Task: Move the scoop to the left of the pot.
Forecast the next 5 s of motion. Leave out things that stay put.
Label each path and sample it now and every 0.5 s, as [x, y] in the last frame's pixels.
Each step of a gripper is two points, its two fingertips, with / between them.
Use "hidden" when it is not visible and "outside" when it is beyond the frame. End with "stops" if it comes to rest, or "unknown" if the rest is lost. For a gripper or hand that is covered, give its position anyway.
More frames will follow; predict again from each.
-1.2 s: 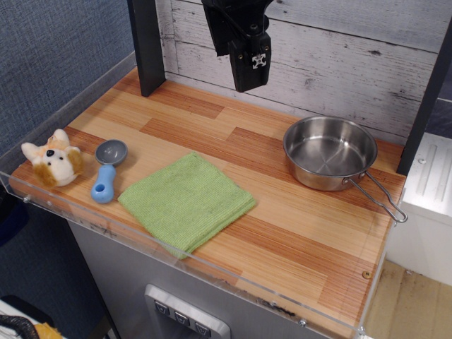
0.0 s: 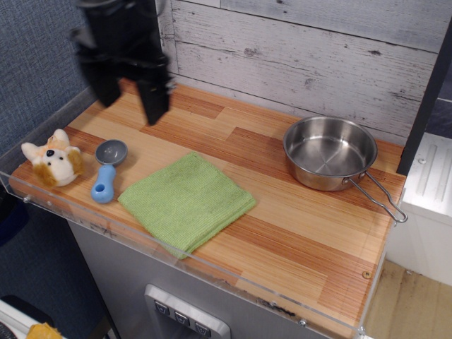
blue-handled gray scoop: [109, 171] [109, 171] [109, 171] [109, 171] [106, 171] [115, 144] [124, 117] [132, 90] [182, 71] [233, 93] [250, 120]
black robot gripper: [107, 105]/[153, 124] [90, 140]/[137, 154] [72, 174]/[121, 185] [71, 193]/[118, 199] [76, 198]/[111, 201] [87, 170]/[121, 174] [98, 142]/[131, 147] [109, 114]/[141, 120] [160, 94]/[190, 100] [213, 116]/[238, 120] [229, 141]/[252, 145]

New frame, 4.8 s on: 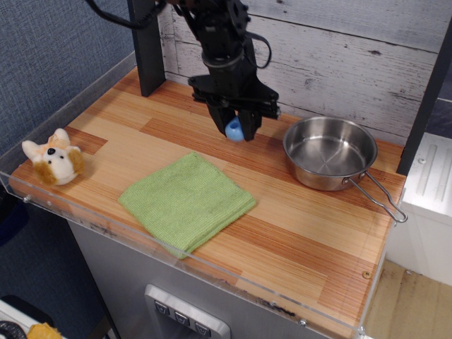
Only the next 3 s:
blue-handled gray scoop: [246, 114] [255, 126] [259, 127] stops
black robot gripper: [225, 136]/[249, 141] [233, 146]/[257, 150] [234, 146]/[265, 153] [230, 140]/[269, 149] [222, 111]/[266, 118] [202, 84]/[250, 90] [176, 59]/[226, 64]

